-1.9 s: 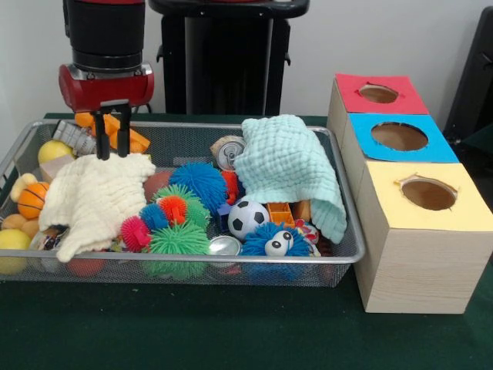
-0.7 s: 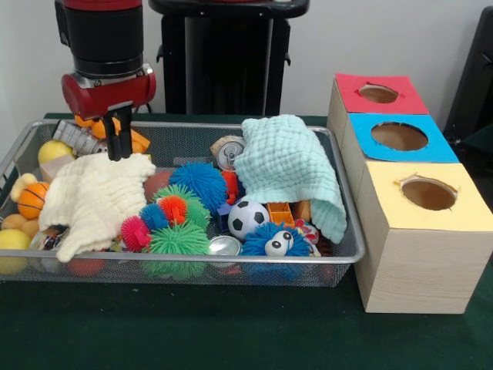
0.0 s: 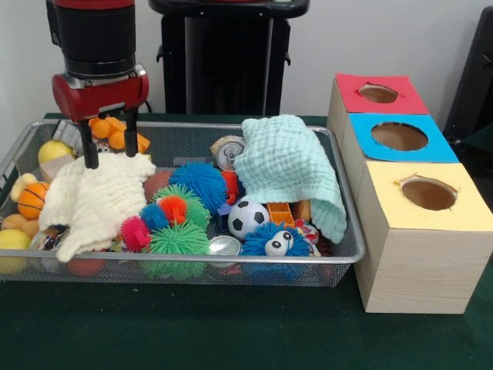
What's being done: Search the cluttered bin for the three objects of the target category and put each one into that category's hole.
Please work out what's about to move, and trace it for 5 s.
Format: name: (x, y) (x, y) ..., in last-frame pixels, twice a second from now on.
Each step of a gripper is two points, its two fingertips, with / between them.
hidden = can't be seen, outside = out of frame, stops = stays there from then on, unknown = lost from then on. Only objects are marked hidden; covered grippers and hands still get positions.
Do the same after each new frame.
cream cloth: (96, 199) (96, 199) (96, 199) (96, 199) (96, 199) (96, 200) (93, 200) (93, 201) (93, 201) (83, 179) (64, 132)
gripper: (126, 159)/(98, 169) (124, 163)/(97, 173) (137, 177)/(112, 187) (141, 171)/(120, 183) (133, 173)/(113, 186) (122, 178)/(102, 191) (109, 180)/(89, 192) (105, 186)/(103, 187) (105, 187)/(104, 187) (97, 168)/(97, 168) (57, 91)/(57, 91)

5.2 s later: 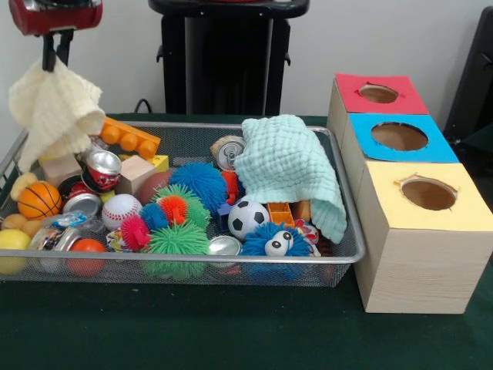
cream cloth: (55, 110) (71, 103) (120, 125) (157, 152) (168, 183) stops
gripper: (52, 71)/(52, 71) (71, 60)/(71, 60) (126, 86)/(126, 86) (155, 102)/(155, 102) (182, 97)/(157, 106) (185, 96)/(160, 106) (145, 89)/(120, 100) (110, 66)/(91, 82) (86, 48)/(75, 70) (75, 54)/(65, 77) (82, 85)/(71, 110)

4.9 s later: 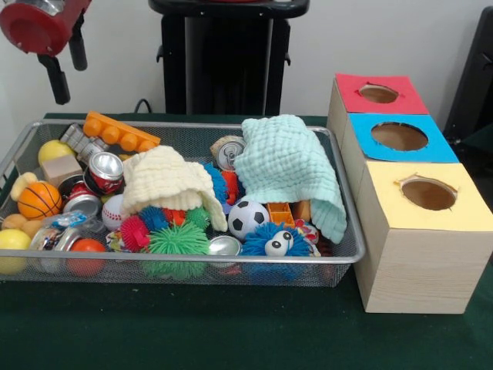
gripper: (80, 77)/(70, 103) (82, 112)/(73, 139) (74, 149)/(64, 178) (75, 164)/(66, 194) (79, 172)/(71, 202) (49, 189)/(37, 218) (6, 199)/outside (15, 200)/outside (29, 199)/(14, 226) (46, 199)/(33, 226) (56, 201)/(44, 229)

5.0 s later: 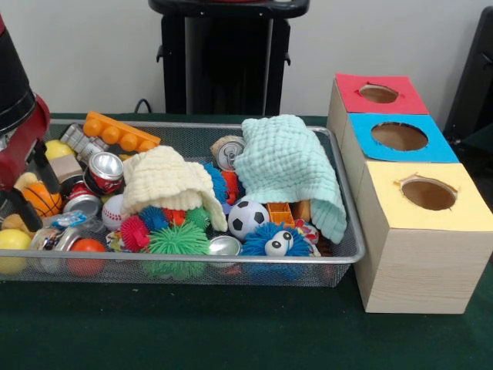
gripper: (55, 201)/(44, 228) (70, 208)/(61, 235) (73, 210)/(64, 238) (65, 212)/(56, 239) (64, 214)/(56, 241) (68, 218)/(60, 245) (66, 219)/(59, 246) (71, 217)/(64, 244) (75, 216)/(69, 242) (67, 218)/(61, 244) (59, 218)/(52, 245)

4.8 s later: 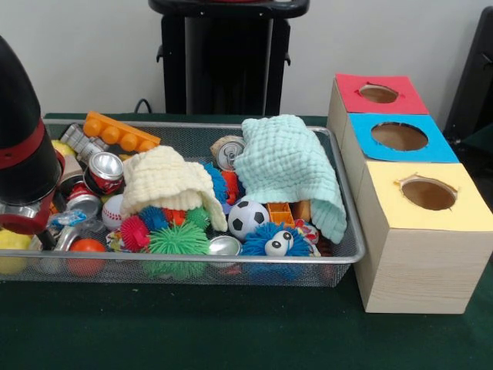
crushed plastic bottle with blue label: (73, 220) (73, 217) (74, 213) (75, 214) (78, 214) (80, 212) (78, 219) stops
gripper: (63, 219)/(56, 245) (56, 216)/(49, 243) (57, 206)/(51, 233) (60, 203)/(53, 229) (63, 213)/(63, 213) (71, 204)/(71, 204) (64, 168)/(64, 168) (25, 109)/(25, 109) (14, 110)/(14, 110) (22, 154)/(22, 154) (51, 177)/(51, 177)

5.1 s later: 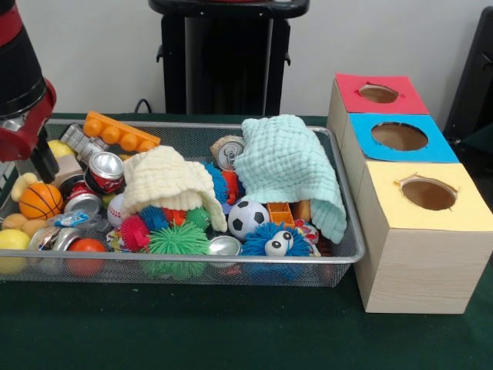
gripper: (56, 182)/(56, 182) (71, 187)/(64, 210) (77, 191)/(69, 214) (81, 193)/(74, 216) (81, 201)/(74, 224) (82, 206)/(75, 229) (82, 209)/(75, 232) (81, 212)/(75, 235) (77, 215)/(71, 237) (85, 216)/(80, 239) (87, 213)/(83, 236)

